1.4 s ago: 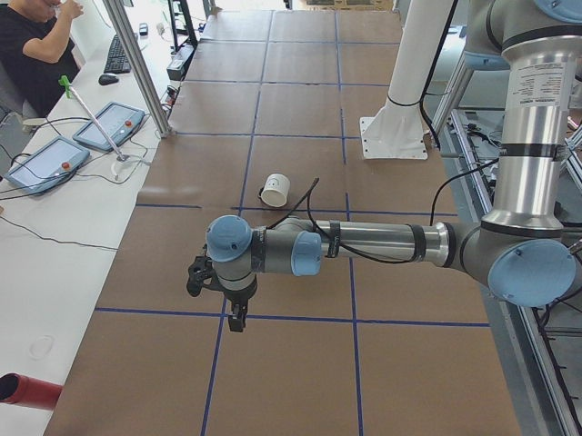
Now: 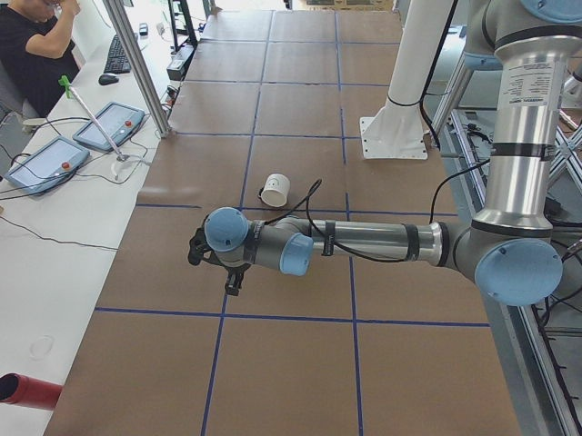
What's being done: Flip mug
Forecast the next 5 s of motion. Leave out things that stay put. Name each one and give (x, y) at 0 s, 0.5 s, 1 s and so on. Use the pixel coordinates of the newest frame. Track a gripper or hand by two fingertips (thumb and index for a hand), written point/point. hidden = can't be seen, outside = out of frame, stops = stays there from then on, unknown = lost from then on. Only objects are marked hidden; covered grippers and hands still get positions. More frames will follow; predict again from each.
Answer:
hand in image (person's right) on the left: (65, 4)/(75, 2) (67, 4)/(77, 2) (68, 4)/(78, 1) (69, 4)/(79, 1) (72, 2)/(82, 0) (76, 16)/(85, 16) (80, 34)/(88, 36) (83, 52)/(89, 56) (82, 60)/(88, 63) (80, 67)/(86, 69) (78, 74)/(83, 75)
hand in image (person's left) on the right: (55, 6)/(59, 2) (55, 6)/(59, 2) (55, 6)/(60, 2) (55, 6)/(60, 2) (56, 6)/(61, 1) (63, 22)/(68, 20) (72, 44)/(77, 45) (79, 61)/(84, 64) stops
robot's left gripper: (238, 287)/(246, 256) (244, 261)/(249, 232) (248, 264)/(254, 235) (261, 256)/(265, 228) (269, 238)/(270, 211) (272, 219)/(271, 194) (266, 204)/(265, 180) (271, 206)/(275, 182) (270, 206)/(275, 183) (265, 198)/(270, 174) (266, 195)/(270, 174)

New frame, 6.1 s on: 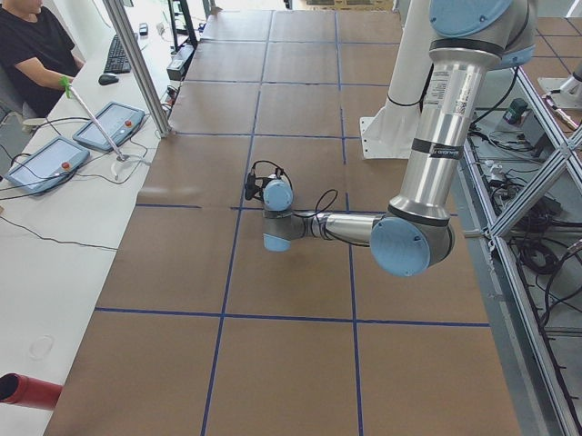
white mug with black handle: hidden hidden hidden (284, 138) (282, 132) (279, 123) (276, 113) (276, 110) (280, 112) (284, 118) (285, 123)
hand in image (person's right) on the left: (75, 79)/(79, 82) (76, 75)/(81, 77) (83, 72)/(89, 74) (101, 72)/(110, 76) (108, 72)/(117, 76) (109, 72)/(117, 77) (109, 73)/(117, 77) (110, 63)/(119, 66) (113, 45)/(121, 47) (111, 43)/(120, 44) (110, 55)/(118, 58)
robot's left gripper: (275, 195)/(278, 179) (276, 185)/(277, 178) (284, 163)/(284, 161) (287, 137)/(287, 136) (277, 119)/(276, 118) (272, 105)/(272, 104) (273, 100)/(273, 98) (279, 100)/(279, 99) (282, 103)/(283, 102) (287, 111)/(287, 110) (288, 117)/(288, 116)

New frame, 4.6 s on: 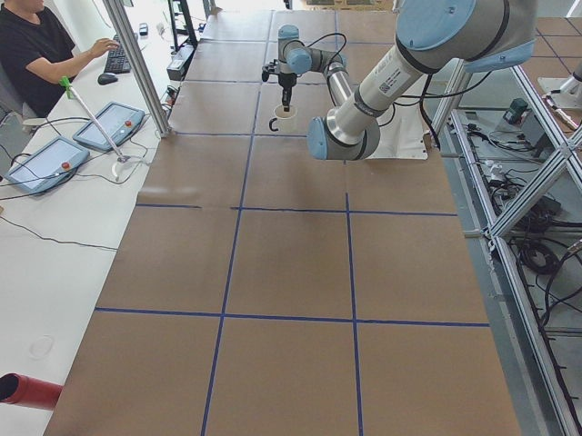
hand in image (person's right) on the left: (111, 43)/(119, 44) (110, 60)/(118, 64) (107, 72)/(115, 75) (100, 68)/(108, 69) (93, 67)/(101, 68) (87, 69)/(94, 70) (80, 71)/(86, 72) stops
robot's left gripper: (287, 112)/(287, 112) (288, 118)/(288, 117) (289, 120)/(291, 116) (289, 118)/(293, 106) (282, 102)/(287, 89) (259, 109)/(267, 96) (234, 143)/(247, 128) (214, 192)/(230, 174) (210, 276)/(225, 249) (220, 318)/(231, 287) (241, 330)/(250, 297)

